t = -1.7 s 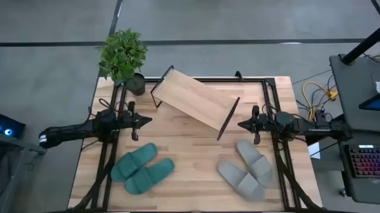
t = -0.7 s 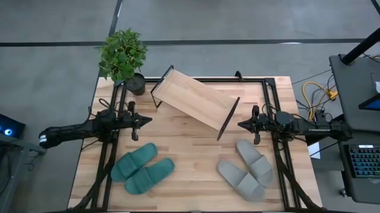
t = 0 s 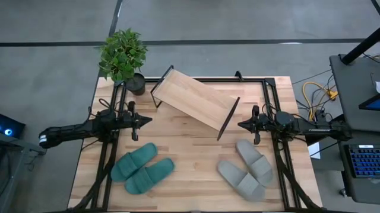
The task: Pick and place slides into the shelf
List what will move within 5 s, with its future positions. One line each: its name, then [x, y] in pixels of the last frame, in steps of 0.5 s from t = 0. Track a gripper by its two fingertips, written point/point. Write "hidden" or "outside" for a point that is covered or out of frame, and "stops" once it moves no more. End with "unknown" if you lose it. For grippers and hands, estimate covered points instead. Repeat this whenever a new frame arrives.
robot's left gripper: [153, 121]/[153, 121] [153, 121]/[153, 121] [153, 121]/[153, 121] [153, 121]/[153, 121] [153, 121]/[153, 121] [149, 117]/[149, 117] [156, 120]/[155, 121] [162, 112]/[158, 123] [164, 115]/[161, 125] [169, 118]/[165, 127] [170, 118]/[166, 127]
robot's right gripper: [237, 124]/[237, 124] [237, 124]/[237, 124] [237, 124]/[237, 124] [237, 124]/[237, 124] [239, 121]/[239, 121] [247, 114]/[247, 114] [237, 120]/[237, 117] [227, 126]/[225, 118] [234, 133]/[233, 126] [247, 141]/[246, 136] [258, 151]/[255, 145]

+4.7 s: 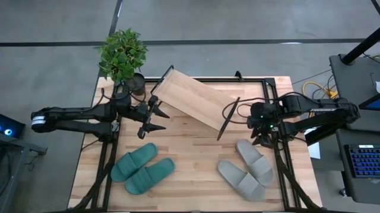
gray slide sandal: [255, 163] [255, 163] [255, 163] [255, 163] [257, 165] [259, 165] [259, 160] [246, 142] [233, 124] [220, 109] [212, 108]
robot's left gripper: [170, 118]/[166, 127] [169, 117]/[166, 127] [170, 115]/[168, 125] [173, 114]/[171, 123] [176, 115]/[174, 124] stops
robot's right gripper: [253, 145]/[252, 139] [260, 154]/[257, 148] [260, 160]/[258, 154] [262, 163]/[260, 157] [264, 166]/[262, 161] [265, 166]/[265, 166] [265, 165]/[265, 165] [260, 155]/[260, 155] [243, 142]/[243, 142] [222, 117]/[222, 117] [216, 111]/[216, 111]

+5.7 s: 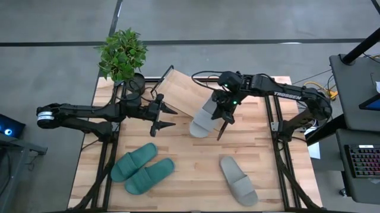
gray slide sandal: [207, 114] [211, 112] [214, 114] stops
robot's right gripper: [212, 118]/[212, 118] [216, 116]/[216, 116] [218, 117]/[218, 117] [219, 117]/[219, 116] [221, 117]/[221, 115] [225, 115]/[225, 112] [239, 125]/[237, 121] [249, 151]/[247, 147] [252, 171]/[250, 168] [245, 182]/[243, 180] [245, 179]/[241, 171]

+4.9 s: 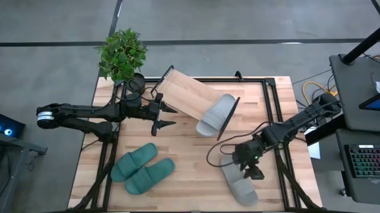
gray slide sandal: [239, 181] [239, 181] [239, 181] [239, 181] [240, 181] [240, 180] [236, 172] [225, 136] [214, 106] [207, 101] [200, 96]
robot's left gripper: [177, 113]/[176, 122] [177, 112]/[176, 122] [177, 112]/[176, 122] [177, 112]/[176, 122] [177, 112]/[176, 122] [177, 112]/[176, 122] [177, 112]/[176, 121] [177, 111]/[176, 121] [169, 107]/[168, 117] [165, 108]/[165, 117] [165, 109]/[165, 119]
robot's right gripper: [244, 178]/[241, 172] [244, 179]/[239, 172] [244, 181]/[240, 174] [245, 187]/[241, 180] [245, 190]/[242, 183] [245, 188]/[245, 188] [243, 184]/[243, 184] [223, 142]/[223, 142] [210, 109]/[210, 109] [196, 86]/[196, 86] [195, 96]/[195, 96]

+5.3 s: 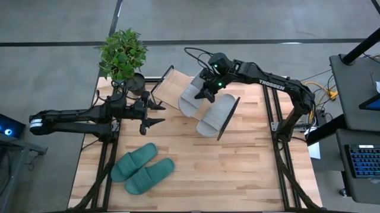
gray slide sandal: [196, 93] [197, 96] [198, 99] [199, 103] stops
robot's right gripper: [195, 97]/[195, 97] [197, 100]/[197, 100] [197, 103]/[197, 103] [197, 107]/[197, 107] [197, 107]/[197, 107] [198, 109]/[199, 107] [201, 105]/[202, 102] [203, 101]/[204, 97] [198, 101]/[199, 97] [189, 97]/[189, 96] [187, 93]/[187, 93]

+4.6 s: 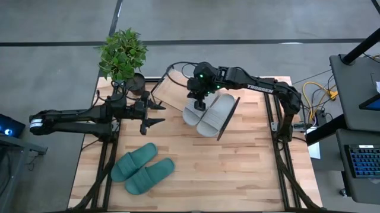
robot's right gripper: [188, 96]/[188, 95] [187, 94]/[187, 94] [193, 95]/[193, 95] [192, 95]/[192, 95] [189, 100]/[189, 100] [191, 101]/[191, 101] [187, 99]/[187, 99] [207, 115]/[207, 115] [225, 114]/[225, 114] [232, 116]/[232, 116] [231, 117]/[231, 117]

